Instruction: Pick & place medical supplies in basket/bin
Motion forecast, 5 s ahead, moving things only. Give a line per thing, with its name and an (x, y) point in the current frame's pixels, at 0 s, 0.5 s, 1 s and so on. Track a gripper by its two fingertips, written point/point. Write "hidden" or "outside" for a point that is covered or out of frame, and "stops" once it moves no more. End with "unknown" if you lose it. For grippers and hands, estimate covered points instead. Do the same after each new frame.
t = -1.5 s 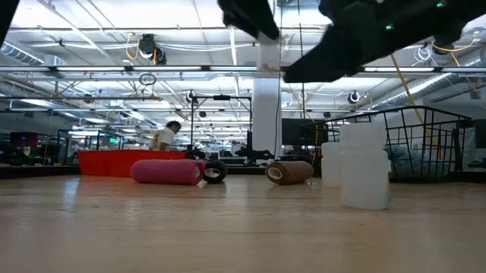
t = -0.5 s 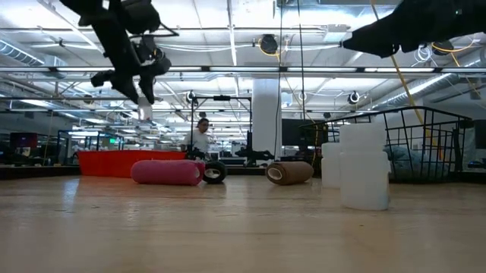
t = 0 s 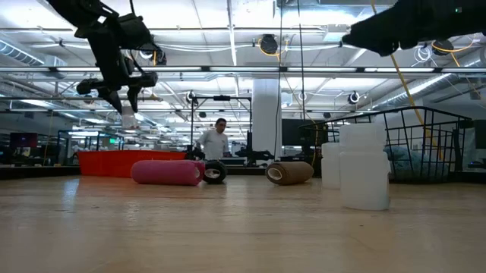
robot's left gripper: (126, 113)/(137, 112) (109, 136)/(120, 135) (105, 148)/(116, 147) (96, 152)/(118, 150) (105, 141)/(136, 134) (147, 53)/(158, 32) (162, 53)/(171, 32) (167, 54)/(175, 26) (173, 41)/(176, 9) stops
robot's right gripper: (351, 28)/(345, 37) (348, 2)/(344, 9) outside/(345, 3) (345, 8)/(345, 13) (345, 11)/(344, 15) (362, 77)/(355, 79) (382, 118)/(367, 122) (370, 175)/(359, 168) (337, 175)/(336, 173) (333, 176)/(331, 173) (329, 169)/(327, 167)

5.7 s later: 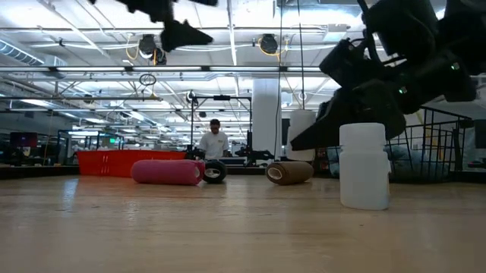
white plastic pill bottle: (301, 135) (283, 123) (280, 120) (279, 119) (280, 119) (275, 102) (235, 65) (181, 74) (131, 117) (122, 138) (123, 150)
robot's left gripper: (215, 41)/(218, 3) (268, 82)/(270, 64) (280, 103)/(289, 95) (283, 106)/(288, 100) (285, 104)/(287, 99) (283, 103)/(285, 100) (243, 40)/(245, 35) (167, 73)/(172, 71) (124, 113)/(132, 112) (121, 132)/(130, 131) (122, 147)/(131, 147)
robot's right gripper: (295, 142)/(294, 141) (278, 131)/(277, 129) (275, 126)/(274, 125) (274, 126)/(273, 125) (275, 126)/(274, 125) (275, 126)/(273, 125) (293, 102)/(290, 106) (310, 70)/(306, 76) (310, 77)/(308, 83) stops

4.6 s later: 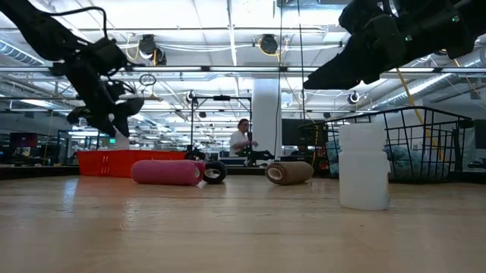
white plastic pill bottle: (122, 141) (123, 152) hidden hidden hidden hidden hidden hidden hidden hidden hidden
white plastic pill bottle: (364, 167) (364, 167) (364, 167) (364, 167) (364, 167) (364, 167) (364, 167) (364, 167) (363, 163) (310, 110) (289, 100)
robot's left gripper: (120, 136)/(129, 135) (123, 148)/(131, 148) (120, 150)/(136, 149) (124, 129)/(145, 124) (140, 79)/(153, 63) (160, 65)/(170, 45) (179, 60)/(188, 38) (191, 66)/(201, 43) (193, 70)/(203, 46) (205, 52)/(213, 23) (272, 49)/(276, 30)
robot's right gripper: (310, 77)/(308, 83) (310, 77)/(308, 83) (310, 78)/(308, 83) (318, 66)/(312, 70) (386, 66)/(367, 72) (422, 130)/(392, 131) (417, 179)/(380, 177) (389, 200)/(347, 191) (371, 194)/(350, 188) (306, 121)/(302, 124) (281, 121)/(281, 124)

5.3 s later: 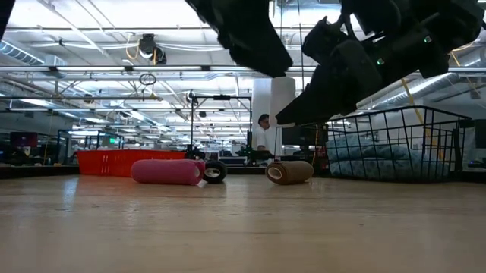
white plastic pill bottle: (283, 102) (282, 102) (281, 99) (242, 64) (173, 71) (114, 113) (104, 131) (92, 146) hidden hidden hidden
robot's left gripper: (286, 76)/(292, 63) (284, 91)/(290, 78) (289, 100)/(293, 94) (260, 56)/(263, 52) (165, 64)/(172, 62) (110, 117)/(120, 117) (104, 129)/(115, 129) (90, 142)/(102, 142) (83, 149)/(104, 148) (108, 122)/(126, 119) (140, 81)/(153, 69)
robot's right gripper: (281, 118)/(281, 121) (281, 117)/(280, 120) (281, 118)/(280, 120) (286, 122)/(284, 127) (284, 127)/(283, 130) (283, 132)/(283, 133) (283, 131)/(283, 133) (283, 131)/(283, 133) (283, 131)/(283, 133) (282, 130)/(282, 132) (294, 151)/(291, 144)

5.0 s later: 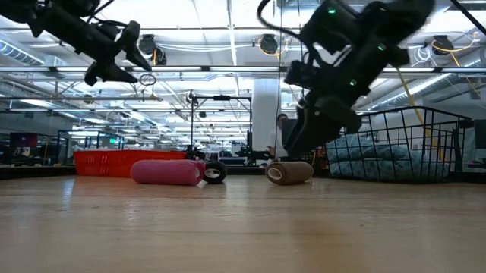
brown bandage roll: (289, 173) (289, 172) (280, 170) (264, 155) (243, 110) (226, 59) (220, 45) (219, 47) (189, 66) (145, 111) (132, 134)
robot's left gripper: (140, 81)/(153, 69) (152, 93)/(164, 82) (158, 90)/(171, 79) (158, 91)/(170, 79) (181, 68)/(187, 52) (201, 61)/(199, 41) (216, 45)/(213, 24) (217, 32)/(216, 25) (194, 37)/(196, 35) (140, 100)/(143, 99) (131, 125)/(133, 125)
robot's right gripper: (294, 151)/(291, 144) (310, 158)/(298, 151) (312, 176)/(299, 169) (295, 169)/(292, 166) (268, 111)/(268, 111) (249, 69)/(248, 70) (245, 56)/(245, 58) (246, 58)/(245, 59) (250, 73)/(249, 76) (248, 70)/(248, 74) (247, 70)/(248, 73)

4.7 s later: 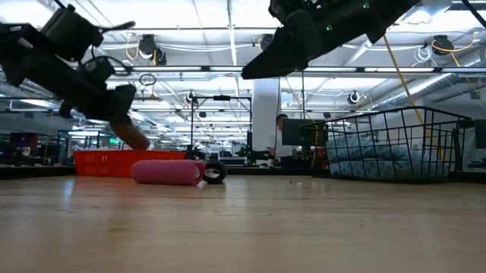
brown bandage roll: (129, 133) (134, 134) (137, 144) (134, 150) (131, 154) hidden hidden hidden hidden hidden hidden
black bandage roll: (214, 172) (214, 172) (214, 172) (214, 172) (214, 172) (214, 172) (214, 172) (222, 171) (231, 170) (206, 170) (208, 170)
robot's left gripper: (130, 118)/(133, 118) (134, 123)/(137, 122) (138, 132)/(141, 131) (132, 142)/(142, 140) (132, 140)/(145, 137) (150, 128)/(161, 122) (162, 102)/(170, 92) (164, 101)/(171, 90) (169, 101)/(174, 89) (163, 122)/(158, 115) (172, 167)/(168, 170)
robot's right gripper: (248, 71)/(248, 74) (247, 71)/(248, 74) (244, 65)/(245, 69) (244, 65)/(245, 69) (246, 68)/(247, 72) (249, 77)/(250, 81) (239, 116)/(243, 119) (220, 158)/(225, 155) (246, 152)/(248, 145) (251, 82)/(249, 88) (264, 75)/(261, 82)

